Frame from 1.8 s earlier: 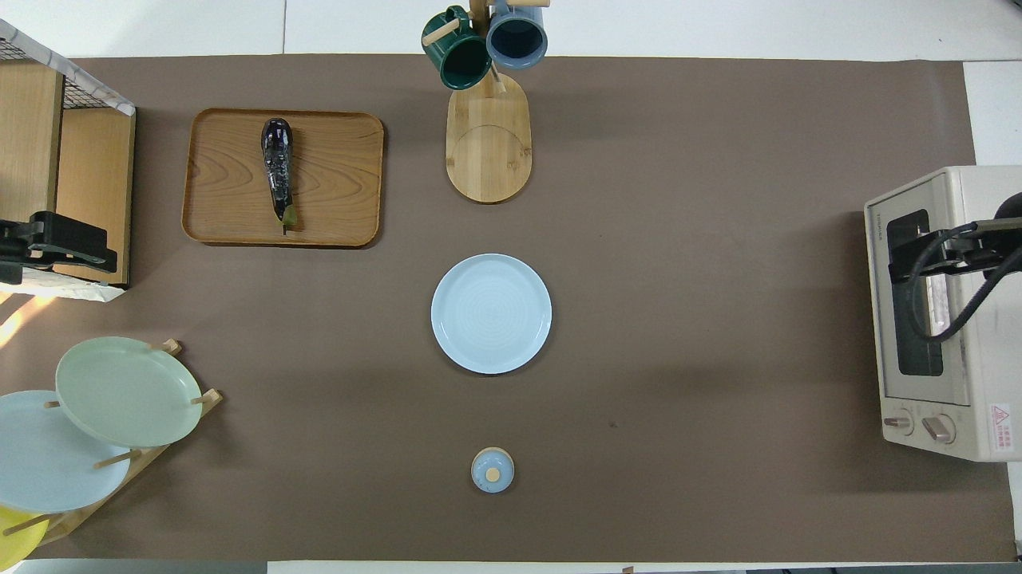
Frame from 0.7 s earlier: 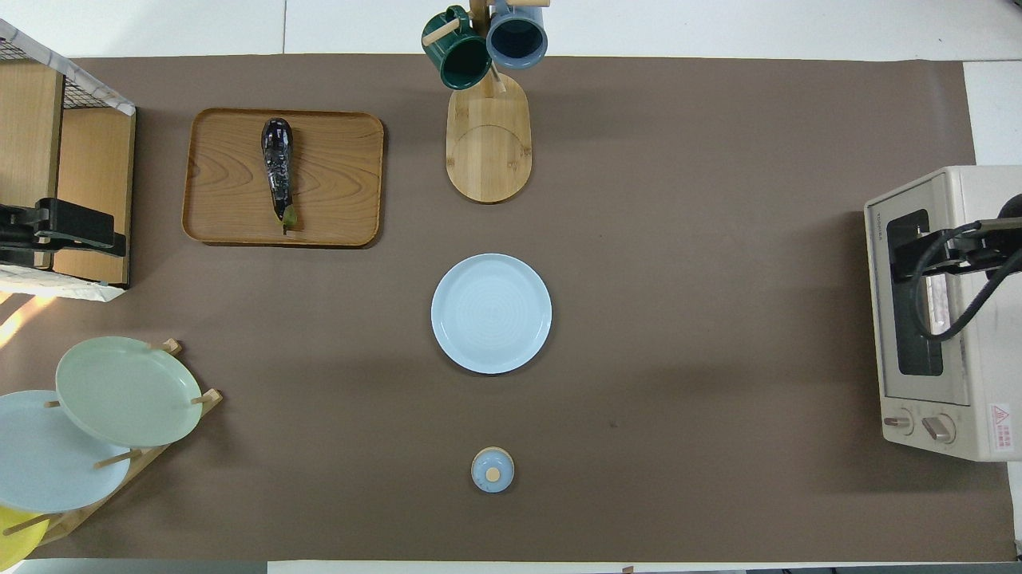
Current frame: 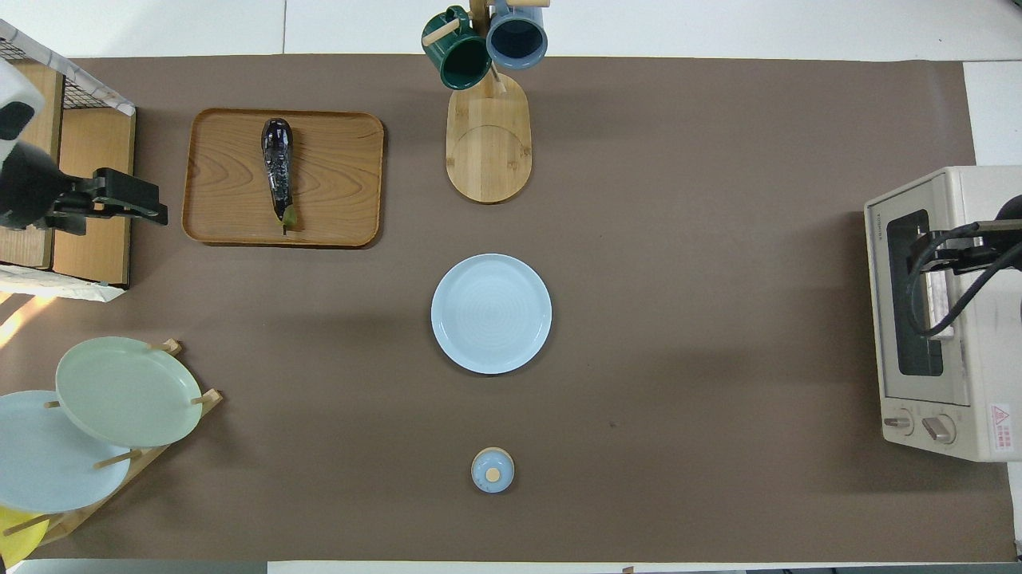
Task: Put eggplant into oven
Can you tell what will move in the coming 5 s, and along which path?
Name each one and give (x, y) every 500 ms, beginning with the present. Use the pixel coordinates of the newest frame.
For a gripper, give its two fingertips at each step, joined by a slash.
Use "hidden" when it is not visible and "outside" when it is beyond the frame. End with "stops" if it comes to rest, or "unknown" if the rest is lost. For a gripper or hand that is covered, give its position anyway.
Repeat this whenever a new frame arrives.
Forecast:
dark purple eggplant: (279, 172) (279, 172) (279, 172) (279, 172) (277, 170) (282, 170) (369, 213) (469, 301) (487, 331) stops
oven door with glass window: (917, 293) (917, 293) (917, 293) (913, 293) (891, 294) (856, 296) (831, 299) stops
robot's left gripper: (172, 206)/(99, 216) (265, 168)/(208, 175) (290, 161)/(237, 165) (297, 170)/(249, 172) (285, 171)/(266, 172) (278, 157)/(258, 159) (382, 212)/(358, 215) (482, 292)/(460, 293) (501, 330)/(480, 331) (502, 324)/(470, 326) (480, 299)/(421, 303)
robot's right gripper: (950, 266)/(916, 267) (945, 281)/(944, 281) (935, 287)/(934, 287) (930, 289)/(930, 289) (872, 290)/(871, 290) (793, 281)/(793, 281) (767, 281)/(767, 281) (740, 271)/(737, 272) (785, 280)/(745, 287) (861, 291)/(790, 301) (805, 284)/(736, 298)

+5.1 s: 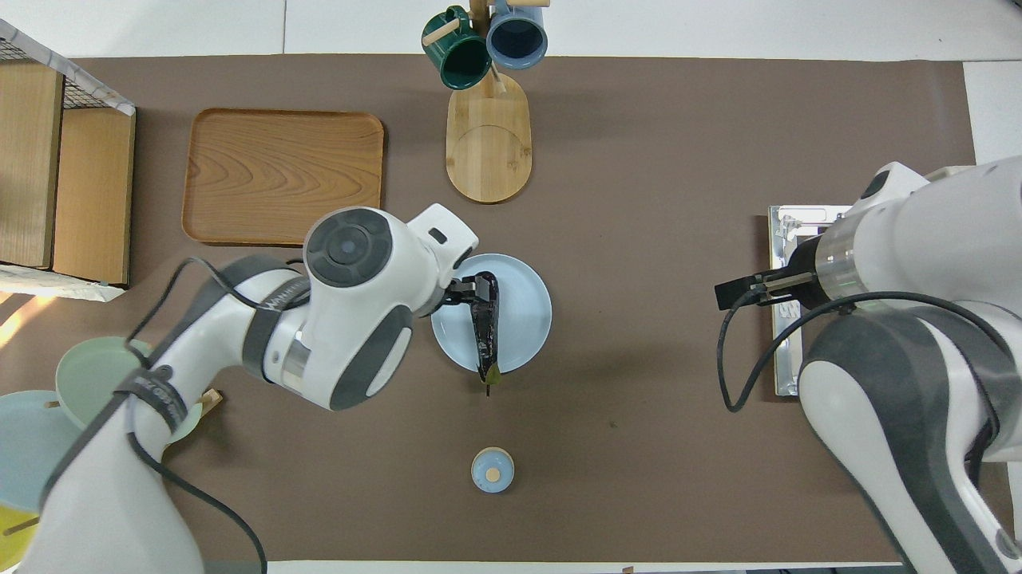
dark purple eggplant: (485, 327) (485, 327) (485, 327) (486, 327) (490, 325) (534, 303) (691, 266) hidden (921, 290) (910, 294) hidden
light blue plate: (492, 312) (492, 312) (492, 312) (492, 312) (495, 312) (535, 293) (703, 263) hidden (917, 300) (909, 301) hidden
robot's left gripper: (463, 289)/(404, 294) (285, 227)/(217, 233) (182, 241)/(109, 245) (155, 270)/(77, 272) (146, 282)/(63, 280) (124, 265)/(37, 264) stops
robot's right gripper: (789, 283)/(721, 296) (613, 268)/(544, 278) (477, 272)/(417, 281) (443, 307)/(404, 312) (448, 321)/(428, 324) (472, 302)/(470, 303) (629, 270)/(627, 271) (801, 308)/(799, 308) (858, 313)/(856, 313) (876, 310)/(844, 318) (805, 287)/(785, 292)

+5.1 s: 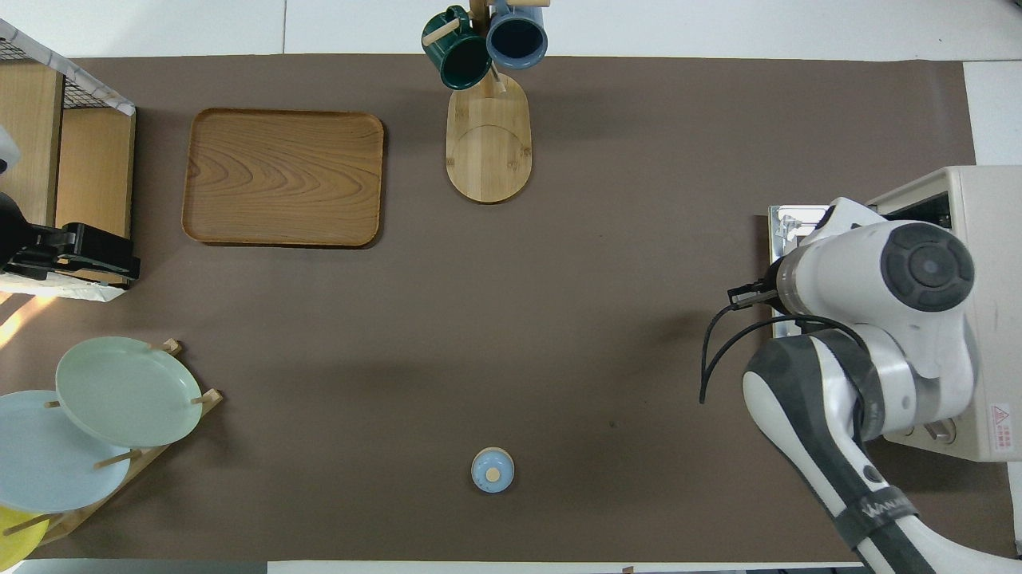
light blue plate: hidden (909, 303) (909, 303) (913, 303) hidden hidden (961, 303) stops
oven door with glass window: (829, 300) (829, 300) (829, 300) (834, 298) (867, 295) (894, 293) (917, 293) stops
robot's right gripper: (760, 288)/(752, 290) (749, 292)/(748, 292) (764, 297)/(763, 297) (770, 295)/(769, 295) (842, 259)/(842, 259) (924, 268)/(923, 268) (957, 264)/(913, 282) (950, 257)/(875, 275) (953, 259)/(878, 276) (950, 258)/(873, 273) (958, 251)/(880, 266)

